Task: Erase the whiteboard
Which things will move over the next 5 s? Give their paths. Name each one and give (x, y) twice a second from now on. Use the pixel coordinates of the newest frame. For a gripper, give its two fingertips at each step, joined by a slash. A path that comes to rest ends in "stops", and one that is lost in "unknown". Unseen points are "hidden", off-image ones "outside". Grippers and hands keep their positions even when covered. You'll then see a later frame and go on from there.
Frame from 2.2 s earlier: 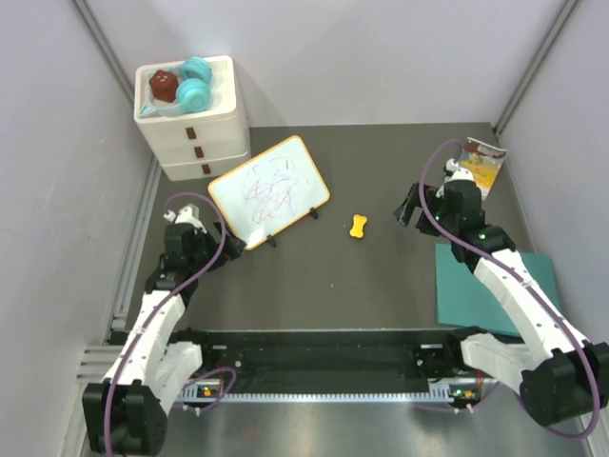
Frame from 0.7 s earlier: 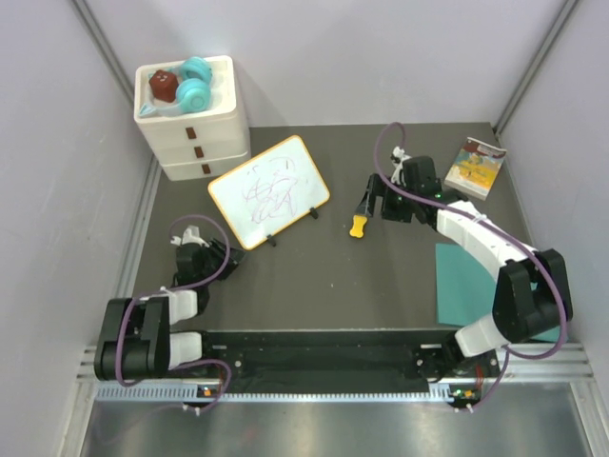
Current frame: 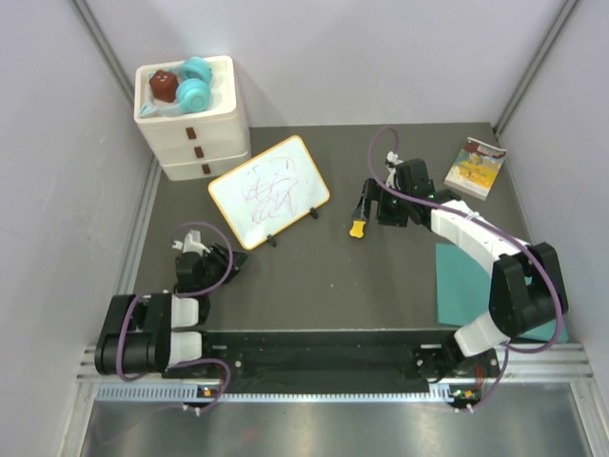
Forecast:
yellow bone-shaped eraser: (358, 226) (358, 226) (358, 226) (358, 226) (358, 226) (358, 226) (358, 226) (359, 226) (358, 225) (331, 209) (290, 199)
robot's left gripper: (243, 258)/(248, 253) (241, 257)/(248, 250) (244, 250)/(250, 244) (245, 247)/(250, 242) (248, 242)/(251, 239) stops
robot's right gripper: (353, 217)/(378, 220) (353, 218)/(378, 222) (353, 218)/(378, 222) (351, 221)/(375, 225) (348, 224)/(373, 228) (349, 225)/(373, 230) (348, 220)/(372, 225) (353, 226)/(371, 229) (362, 227)/(364, 227) (333, 210)/(335, 210) (283, 194)/(285, 194)

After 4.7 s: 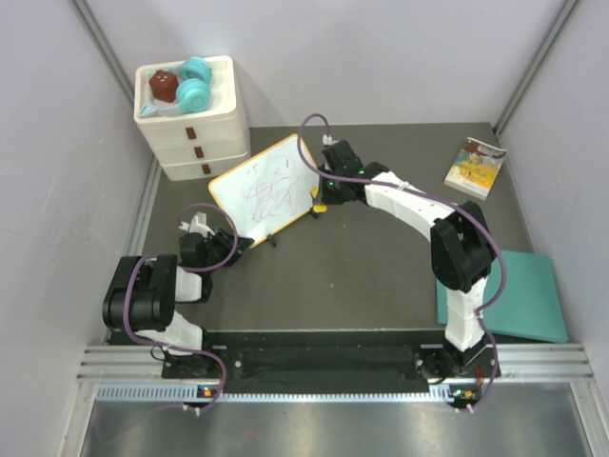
yellow bone-shaped eraser: (318, 200) (276, 198) (255, 201) (270, 204) (289, 199) (284, 208) (275, 217) (293, 203) (300, 197) (298, 197) (286, 199)
robot's right gripper: (319, 201)/(321, 201) (277, 197)/(279, 197) (258, 205)/(260, 205) (275, 207)/(277, 207) (296, 197)/(299, 197) (270, 220)/(272, 220) (276, 217)/(278, 217) (298, 201)/(300, 201) (302, 197)/(304, 198) (300, 197)/(303, 197) (286, 200)/(288, 201)

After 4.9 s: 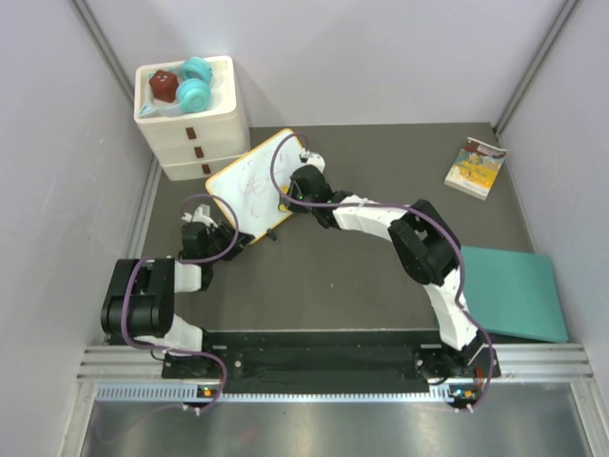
yellow bone-shaped eraser: (285, 199) (286, 201) (289, 206) (257, 219) (257, 206) (275, 185) (301, 166) (297, 171) (278, 203) (255, 211) (255, 207)
robot's right gripper: (285, 200)/(288, 201) (288, 202)/(290, 203) (290, 207)/(292, 207) (253, 219)/(256, 218) (251, 212)/(254, 212) (281, 180)/(283, 180) (306, 167)/(308, 167) (293, 175)/(295, 175) (271, 217)/(273, 218) (254, 212)/(256, 212) (249, 216)/(251, 216)

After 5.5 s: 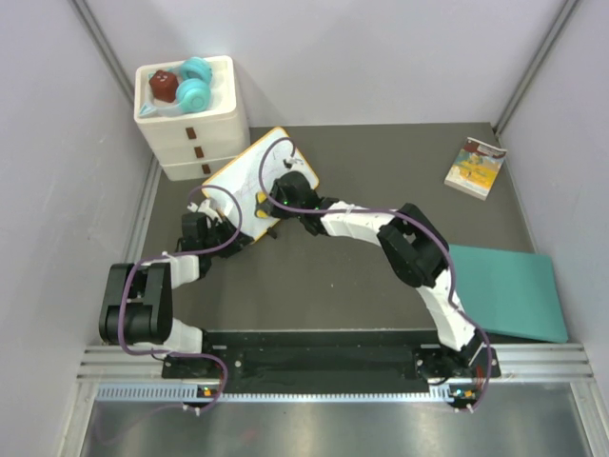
yellow bone-shaped eraser: (262, 205) (285, 179) (289, 171) (277, 172) (250, 183) (244, 186) (254, 180) (259, 179) (240, 198) (241, 186) (265, 160)
robot's right gripper: (264, 206)/(266, 206) (288, 184)/(290, 184) (299, 170)/(301, 171) (278, 168)/(280, 169) (247, 187)/(249, 187) (242, 187)/(244, 187) (270, 174)/(272, 174) (272, 174)/(274, 174) (234, 206)/(236, 205) (240, 191)/(242, 191) (269, 156)/(271, 156)

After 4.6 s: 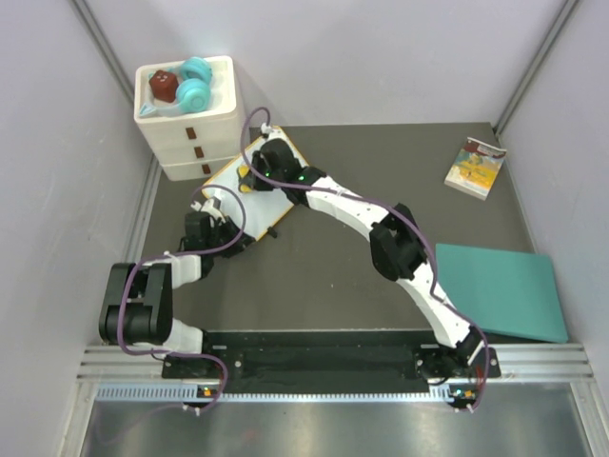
yellow bone-shaped eraser: (245, 179) (273, 153) (277, 151) (274, 155) (272, 159) (278, 139) (283, 132) (285, 137) (278, 142) (282, 153) (284, 160)
robot's right gripper: (247, 180)/(249, 180) (275, 151)/(277, 152) (276, 154)/(278, 155) (273, 157)/(275, 158) (271, 162)/(273, 162) (278, 147)/(279, 148) (283, 135)/(284, 136) (284, 139)/(286, 140) (277, 145)/(278, 146) (278, 152)/(280, 152) (286, 165)/(288, 166)

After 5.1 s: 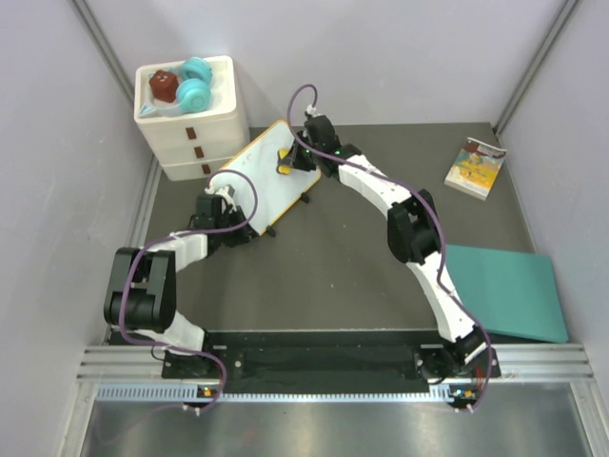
yellow bone-shaped eraser: (285, 161) (262, 156) (241, 172) (255, 161) (282, 145) (254, 164) (252, 176) (264, 169) (246, 161) (247, 148) (250, 149)
robot's right gripper: (284, 164)/(286, 164) (260, 158)/(262, 159) (242, 174)/(244, 174) (251, 166)/(253, 166) (283, 146)/(285, 147) (253, 166)/(255, 166) (254, 178)/(256, 178) (268, 169)/(270, 169) (245, 166)/(247, 166) (248, 150)/(250, 150) (248, 151)/(250, 152)

